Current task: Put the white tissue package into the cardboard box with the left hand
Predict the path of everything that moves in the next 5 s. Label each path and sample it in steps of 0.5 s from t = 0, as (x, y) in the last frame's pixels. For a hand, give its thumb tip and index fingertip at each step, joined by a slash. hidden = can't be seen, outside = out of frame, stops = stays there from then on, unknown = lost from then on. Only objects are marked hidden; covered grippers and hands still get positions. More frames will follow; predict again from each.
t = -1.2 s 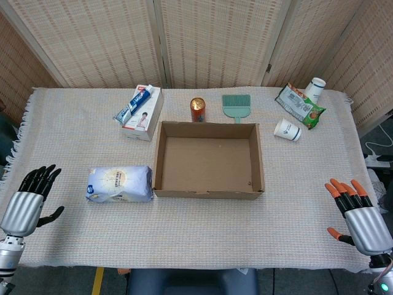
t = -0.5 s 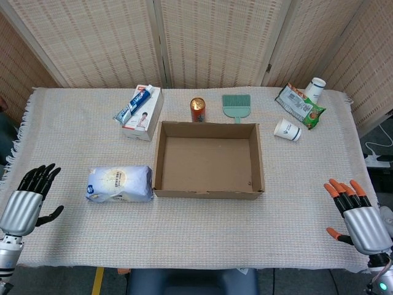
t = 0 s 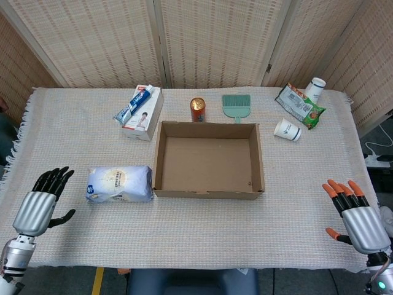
white and pale blue tissue package: (120, 184) (120, 184) (120, 184) (120, 184) (120, 184) (118, 185) (105, 180) (95, 159) (124, 143) (166, 147) (204, 156)
left robot hand: (74, 211)/(73, 171) (101, 208)/(105, 169) (116, 202)/(122, 165) (120, 199)/(127, 163) (118, 199)/(126, 165) (116, 199)/(122, 169) (103, 192)/(109, 163) (95, 174)/(101, 142) (122, 160)/(131, 126) (162, 164)/(173, 130) (197, 171)/(210, 139)
right robot hand: (327, 229)/(324, 185) (328, 229)/(325, 184) (331, 227)/(328, 182) (332, 225)/(330, 181) (332, 224)/(332, 180) (332, 224)/(332, 179) (333, 224)/(332, 179) (333, 224)/(333, 179) (334, 224)/(334, 179) (335, 224)/(336, 179) (337, 224)/(339, 178)

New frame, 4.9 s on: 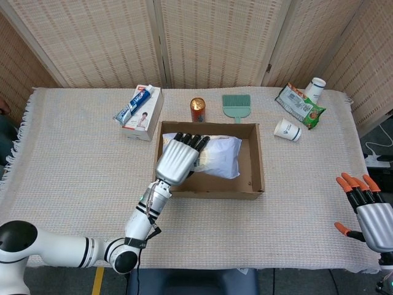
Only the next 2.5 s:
white and pale blue tissue package: (201, 155) (212, 160) (203, 161) stops
left robot hand: (195, 170)/(208, 138) (205, 174)/(219, 144) (193, 163)/(209, 126) (147, 147)/(149, 105) (70, 170)/(65, 129) (62, 200)/(64, 161)
right robot hand: (336, 224)/(337, 178) (342, 223)/(345, 177) (338, 224)/(340, 179) (335, 227)/(336, 181) (333, 227)/(332, 183) (330, 229)/(328, 184)

